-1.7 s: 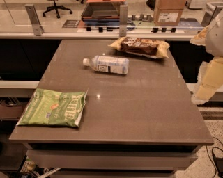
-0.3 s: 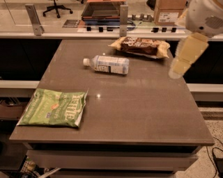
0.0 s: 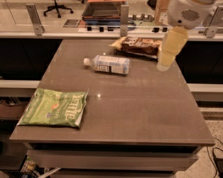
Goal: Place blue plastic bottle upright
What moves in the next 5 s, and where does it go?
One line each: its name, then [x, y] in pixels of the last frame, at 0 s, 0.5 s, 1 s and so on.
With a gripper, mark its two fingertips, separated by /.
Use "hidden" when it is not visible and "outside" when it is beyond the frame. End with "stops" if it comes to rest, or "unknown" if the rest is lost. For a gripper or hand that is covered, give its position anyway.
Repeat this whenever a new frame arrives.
clear plastic bottle with blue label: [107, 65] [107, 65] [107, 65] [107, 65] [107, 65] [107, 65] [107, 65] [107, 65] [104, 67] [101, 69] [100, 69]
white robot gripper with yellow fingers: [162, 70]/[159, 60] [149, 66]/[147, 56] [137, 63]/[136, 53] [129, 66]/[128, 55] [124, 67]/[124, 56] [116, 68]/[116, 57] [102, 72]/[104, 61] [103, 76]/[105, 63] [103, 76]/[105, 65] [103, 76]/[105, 67] [102, 77]/[103, 67]

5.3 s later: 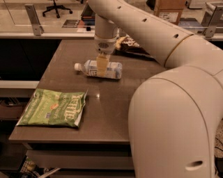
clear plastic bottle with blue label: [99, 69] [103, 65] [107, 61] [109, 56] [107, 50] [106, 46] [106, 47] [106, 55] [108, 56] [109, 54] [110, 53]
white robot gripper with yellow fingers: [101, 77]/[103, 67] [105, 74]/[106, 64] [110, 70]/[110, 61] [112, 66]/[111, 57] [109, 60]/[108, 52] [107, 58]/[106, 48] [107, 60]/[105, 49] [107, 66]/[105, 54] [107, 67]/[106, 54] [108, 66]/[106, 53] [108, 65]/[107, 52]

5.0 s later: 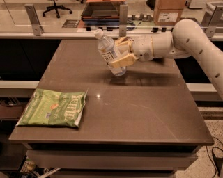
clear plastic bottle with blue label: [110, 53] [109, 53] [107, 53] [107, 53] [107, 53] [107, 53] [107, 53] [108, 51] [110, 43] [110, 36] [110, 30]
white robot gripper with yellow fingers: [108, 65]/[107, 52] [107, 64]/[105, 52] [105, 64]/[104, 52] [105, 64]/[104, 52] [105, 64]/[104, 52] [105, 64]/[104, 52] [105, 64]/[104, 52] [106, 63]/[105, 50] [107, 59]/[107, 44] [107, 54]/[108, 38] [107, 46]/[108, 31]

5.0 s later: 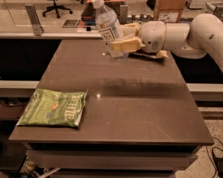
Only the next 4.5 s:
clear plastic bottle with blue label: [110, 30] [113, 27] [116, 30] [116, 34] [116, 39] [113, 47] [111, 54] stops
white robot gripper with yellow fingers: [107, 46]/[108, 31] [110, 43]/[111, 29] [113, 45]/[113, 32] [113, 49]/[113, 37] [113, 53]/[113, 41] [110, 60]/[111, 49] [107, 66]/[108, 56] [107, 67]/[107, 57] stops

